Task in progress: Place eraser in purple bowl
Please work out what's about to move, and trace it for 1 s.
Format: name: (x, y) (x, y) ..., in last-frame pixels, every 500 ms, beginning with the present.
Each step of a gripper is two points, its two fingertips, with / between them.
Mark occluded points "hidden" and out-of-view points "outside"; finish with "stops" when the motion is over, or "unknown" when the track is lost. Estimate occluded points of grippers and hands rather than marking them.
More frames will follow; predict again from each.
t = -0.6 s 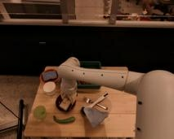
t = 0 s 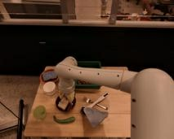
robot's right gripper: (67, 101)/(66, 101) (70, 102)/(62, 99) (74, 103)/(57, 96)

